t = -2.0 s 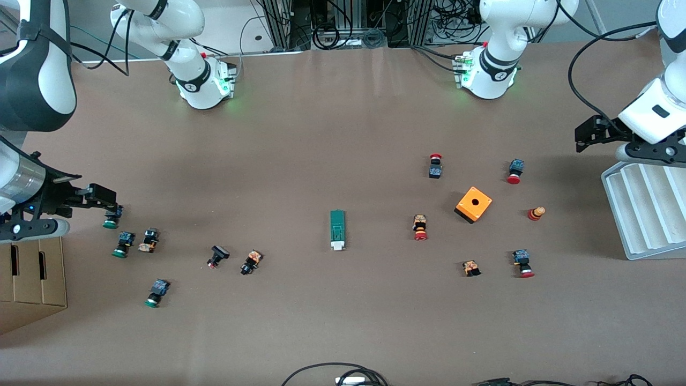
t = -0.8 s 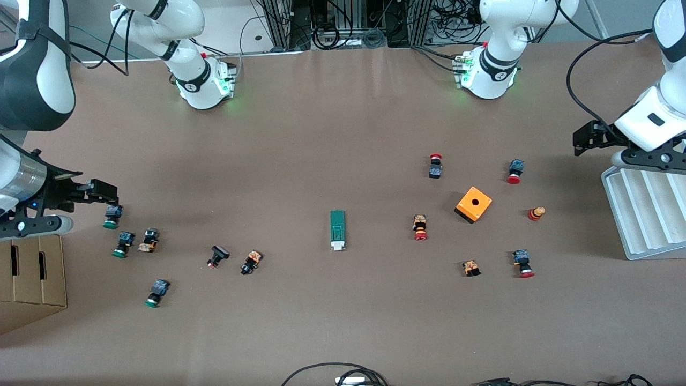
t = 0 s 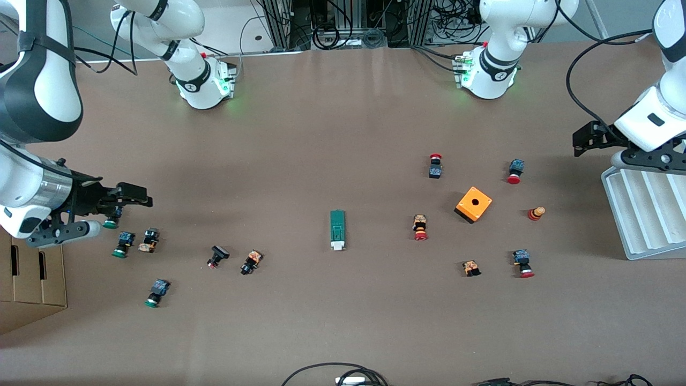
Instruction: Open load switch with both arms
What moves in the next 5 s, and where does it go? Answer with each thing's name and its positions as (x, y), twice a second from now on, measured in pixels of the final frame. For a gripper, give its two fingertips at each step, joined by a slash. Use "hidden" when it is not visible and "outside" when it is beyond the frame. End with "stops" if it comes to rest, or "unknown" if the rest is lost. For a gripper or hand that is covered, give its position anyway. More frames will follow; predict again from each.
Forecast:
robot's left gripper: (578, 153)/(624, 158) (577, 153)/(623, 158) (574, 154)/(620, 158) (502, 152)/(545, 149) (437, 162)/(476, 153) (377, 174)/(410, 160) (343, 188)/(372, 174) (325, 191)/(353, 182) (322, 196)/(349, 191) (327, 202)/(353, 197) (327, 209)/(354, 205)
robot's right gripper: (116, 213)/(149, 205) (117, 221)/(150, 214) (123, 214)/(156, 206) (137, 212)/(170, 201) (155, 225)/(184, 211) (184, 233)/(211, 221) (200, 242)/(228, 233) (217, 245)/(245, 236) (227, 247)/(254, 240) (235, 250)/(260, 244) (242, 253)/(267, 248)

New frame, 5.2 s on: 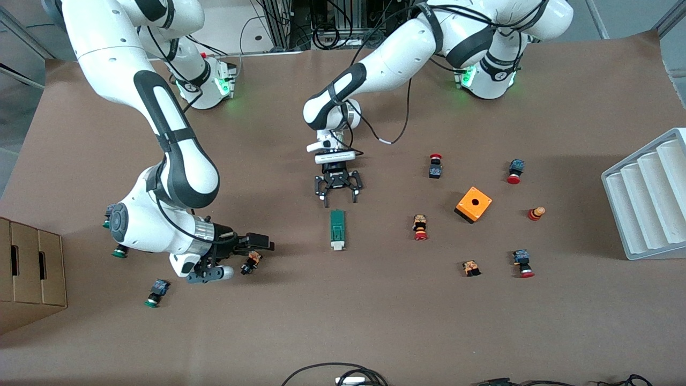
robot's right gripper: (248, 253)/(272, 248) (267, 253)/(288, 251) (288, 264)/(311, 260) (297, 269)/(319, 266) (305, 272)/(322, 271) (307, 270)/(322, 270) (315, 269)/(329, 268) (313, 267)/(329, 262) (320, 261)/(335, 255) stops

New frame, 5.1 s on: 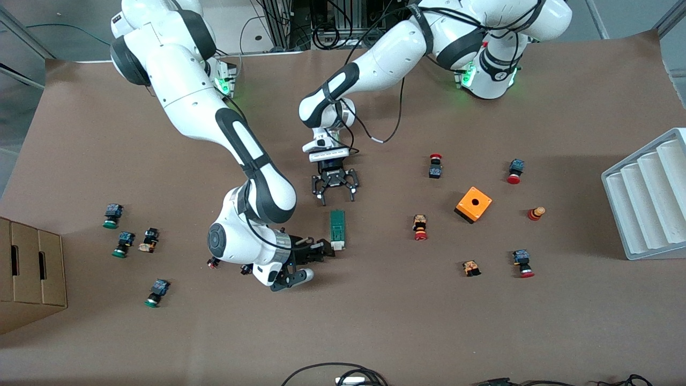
robot's right gripper: (323, 258)/(333, 253) (327, 258)/(337, 255) (323, 260)/(332, 258) (325, 259)/(334, 257) (329, 257)/(337, 256) (330, 256)/(337, 255) (330, 252)/(338, 251) stops

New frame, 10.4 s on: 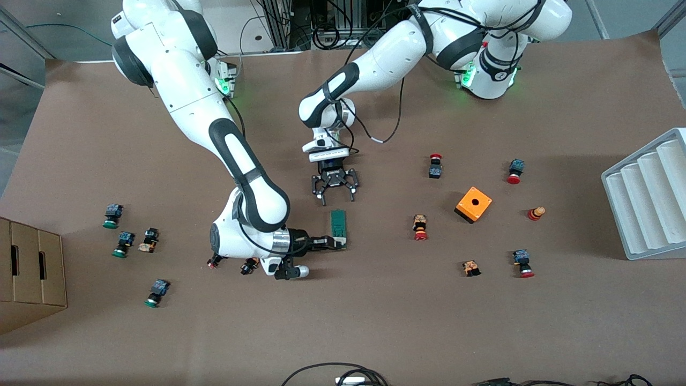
robot's right gripper: (337, 246)/(340, 245) (346, 235)/(347, 235) (348, 231)/(349, 231) (347, 232)/(348, 231) (348, 232)/(348, 232) (346, 235)/(346, 235) (340, 240)/(340, 240) stops

